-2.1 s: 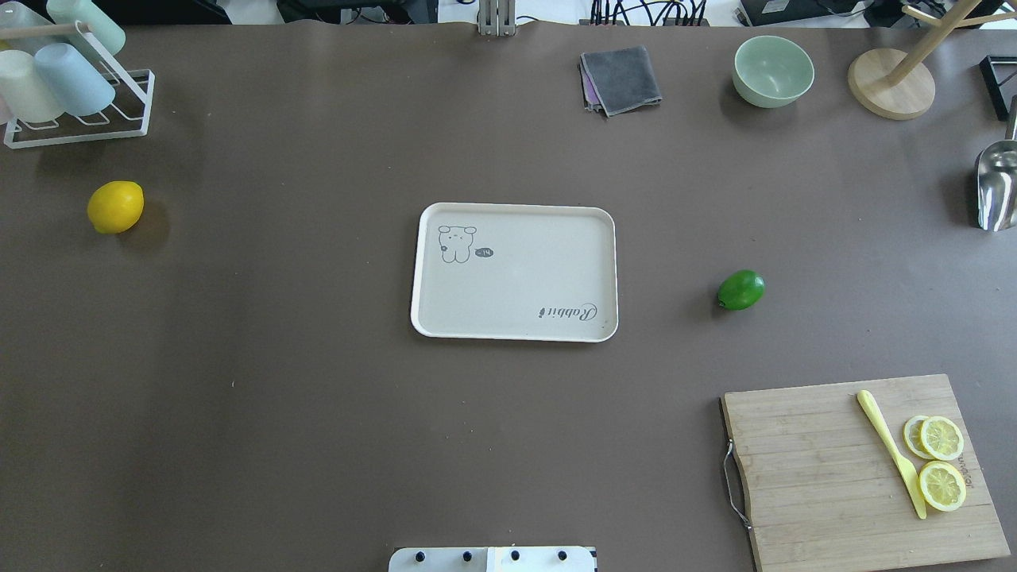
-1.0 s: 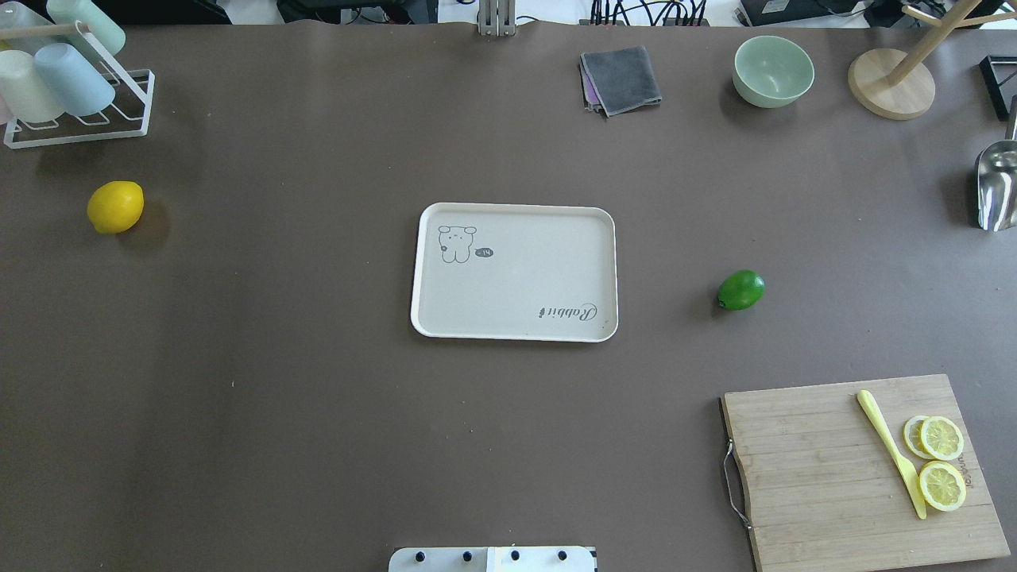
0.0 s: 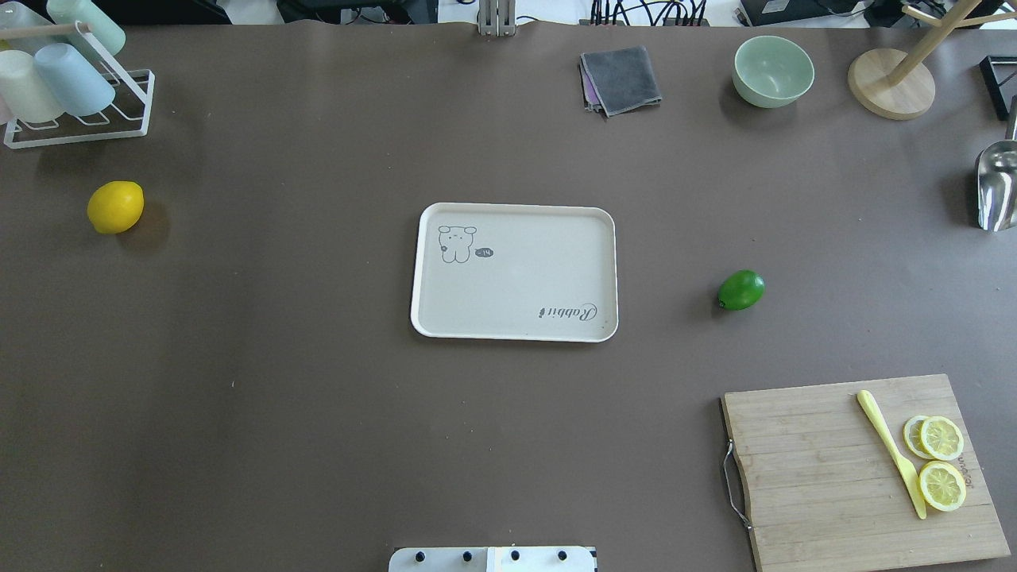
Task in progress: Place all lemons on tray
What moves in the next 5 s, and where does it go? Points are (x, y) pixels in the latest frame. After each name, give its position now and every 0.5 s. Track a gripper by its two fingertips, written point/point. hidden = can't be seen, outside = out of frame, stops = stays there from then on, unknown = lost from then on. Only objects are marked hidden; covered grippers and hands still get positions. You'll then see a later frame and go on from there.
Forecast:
yellow lemon: (116, 207) (116, 207) (116, 207) (116, 207) (116, 207) (116, 207) (116, 207) (116, 207) (116, 207) (111, 184) (114, 151)
robot's left gripper: outside outside outside outside/(19, 172) (35, 162)/(92, 168) (59, 178)/(112, 183) (78, 189)/(131, 195) (85, 195)/(138, 201) (91, 200)/(142, 206) (105, 197)/(141, 201) (93, 148)/(132, 148)
robot's right gripper: outside outside outside outside outside (1005, 207)/outside (953, 211)/(1015, 220) (896, 228)/(959, 233) (863, 254)/(924, 255) (854, 262)/(914, 262) (821, 268)/(883, 270)

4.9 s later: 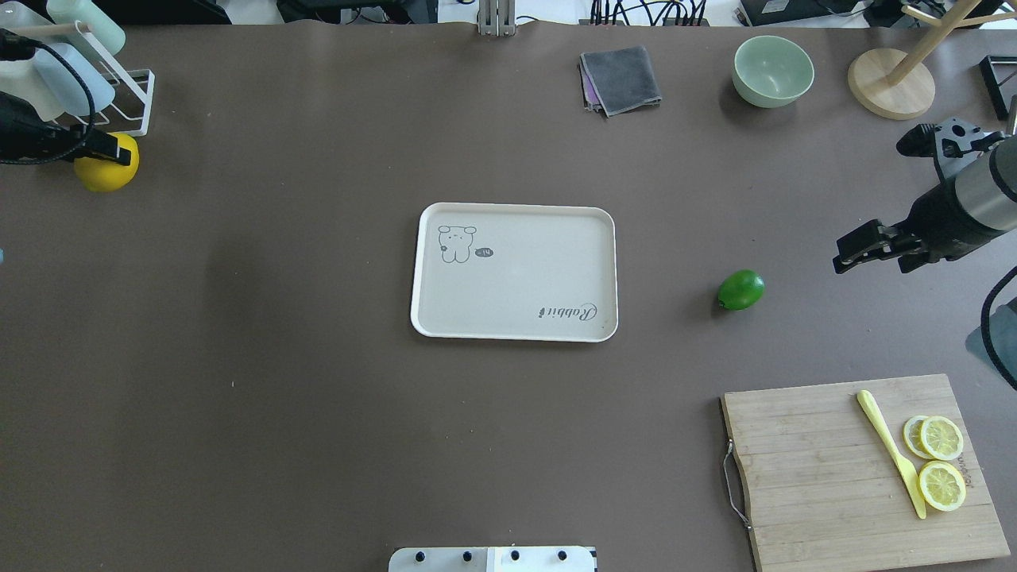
yellow lemon: (106, 161) (133, 127) (215, 117) (333, 159) (372, 182) (396, 195) (417, 207) (438, 219) (447, 241) (455, 256) (458, 258)
green lime: (740, 291) (740, 291) (740, 291) (740, 291) (745, 291) (744, 286) (743, 279) (738, 273) (657, 265) (588, 265) (572, 269)
robot's left gripper: (92, 160)/(130, 161) (104, 128)/(145, 125) (196, 112)/(237, 103) (318, 155)/(359, 146) (356, 178)/(397, 169) (390, 199)/(432, 189) (411, 208)/(453, 197) (417, 218)/(459, 207) (427, 241)/(468, 231) (432, 257)/(472, 248) (437, 253)/(483, 244)
robot's right gripper: (837, 267)/(897, 267) (767, 273)/(829, 284) (730, 281)/(790, 298) (729, 281)/(788, 300) (720, 289)/(777, 310) (715, 295)/(764, 313) (718, 291)/(760, 306) (720, 265)/(752, 278) (646, 245)/(679, 258) (568, 262)/(601, 273) (541, 265)/(574, 274)

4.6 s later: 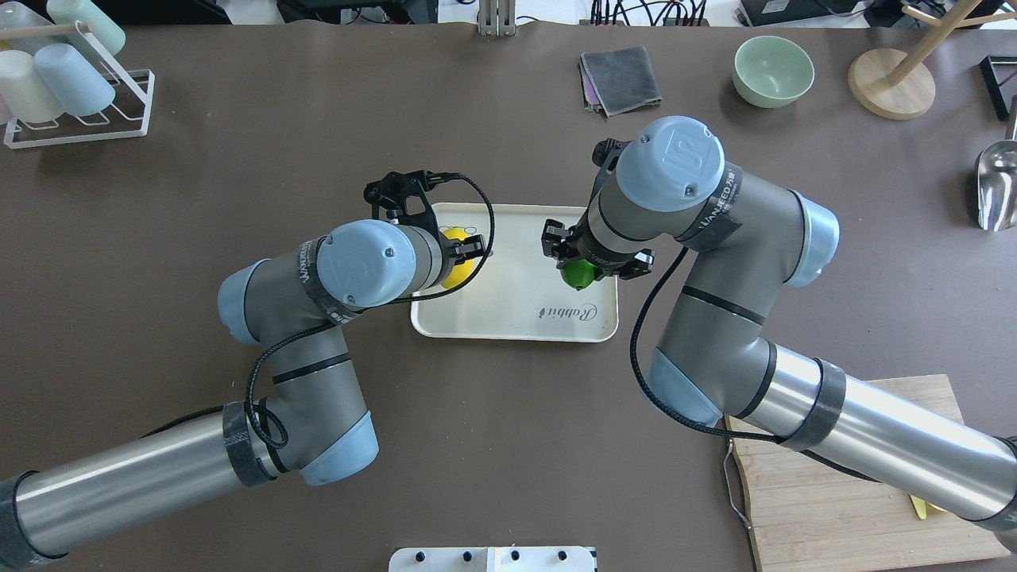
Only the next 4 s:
robot's left gripper: (433, 257)/(473, 248) (433, 251)/(487, 241) (411, 202)/(471, 192) (333, 166)/(395, 166) (220, 139)/(284, 141) (112, 168)/(176, 169) outside outside outside
robot's right gripper: (560, 264)/(594, 274) (540, 265)/(572, 274) (540, 267)/(574, 276) (551, 233)/(609, 245) (682, 185)/(743, 176) (789, 156)/(850, 141) (948, 184)/(1008, 159) outside outside

